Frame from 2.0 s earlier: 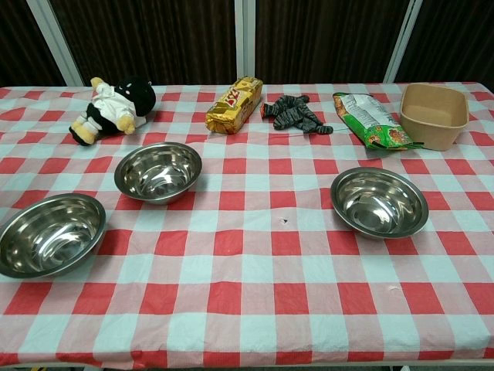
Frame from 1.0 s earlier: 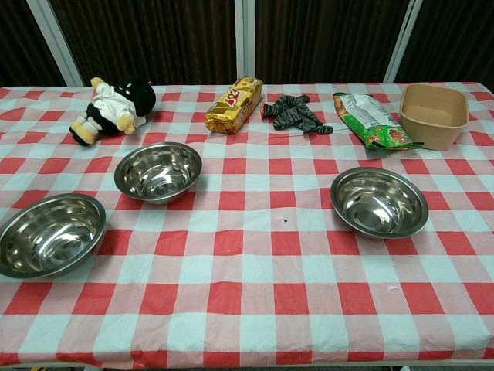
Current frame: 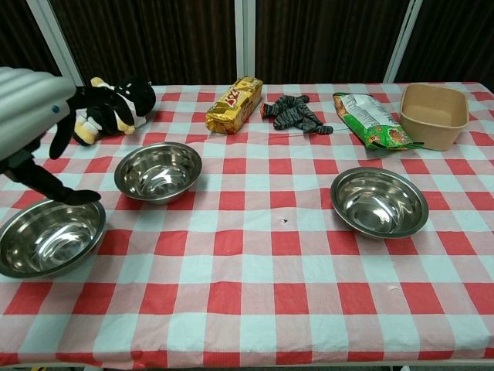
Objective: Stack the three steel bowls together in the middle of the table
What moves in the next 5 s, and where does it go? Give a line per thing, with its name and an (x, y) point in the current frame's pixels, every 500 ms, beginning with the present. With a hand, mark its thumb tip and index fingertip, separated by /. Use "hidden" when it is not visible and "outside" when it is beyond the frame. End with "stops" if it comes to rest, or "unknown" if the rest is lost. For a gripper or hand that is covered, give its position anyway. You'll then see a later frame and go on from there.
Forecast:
steel bowl: (158, 173) (158, 173) (158, 173) (158, 173) (155, 171) (162, 163) (202, 173) (224, 191) (233, 197) stops
left robot hand: (100, 196)/(131, 124) (138, 224)/(165, 167) (150, 213)/(170, 172) (152, 210)/(165, 184) (156, 203)/(161, 190) (168, 204)/(169, 194) (196, 219)/(199, 208) (210, 233)/(215, 220) (165, 228)/(180, 200) (70, 202)/(83, 170) (2, 233)/(18, 194)

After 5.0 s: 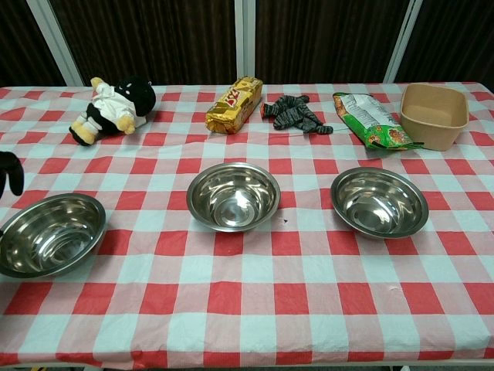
steel bowl: (50, 236) (50, 236) (50, 235) (51, 234) (51, 234) (52, 234) (55, 229) (73, 205) (143, 152) (208, 162) (224, 182)
left robot hand: (2, 233)/(18, 194) (0, 259)/(8, 220) (1, 275)/(25, 244) (4, 277)/(35, 241) (7, 279)/(35, 248) (19, 275)/(34, 255) (31, 271)/(31, 260) (52, 252)/(50, 242) (132, 197)/(122, 188) (191, 205)/(185, 196) (192, 222)/(195, 208)

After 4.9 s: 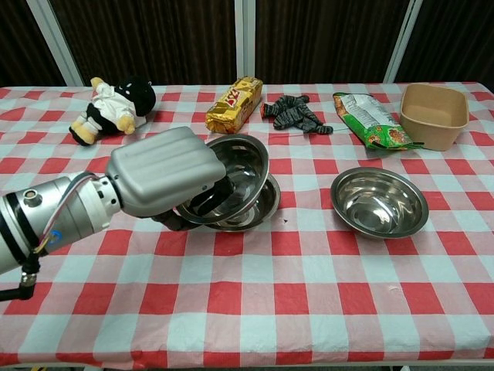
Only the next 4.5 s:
steel bowl: (223, 180) (228, 190) (232, 196) stops
steel bowl: (379, 202) (379, 202) (379, 202) (379, 202) (379, 202) (382, 202) (385, 192) (328, 145) (263, 142) (233, 178)
left robot hand: (200, 224)/(198, 214) (158, 212)/(184, 183) (76, 172)/(101, 125) outside outside outside outside outside outside outside
right robot hand: outside outside outside (427, 236)/(402, 196) (411, 243)/(389, 208) (389, 249)/(377, 226) (384, 234)/(386, 223) (328, 191)/(335, 182) (269, 188)/(274, 178) (258, 210)/(237, 181)

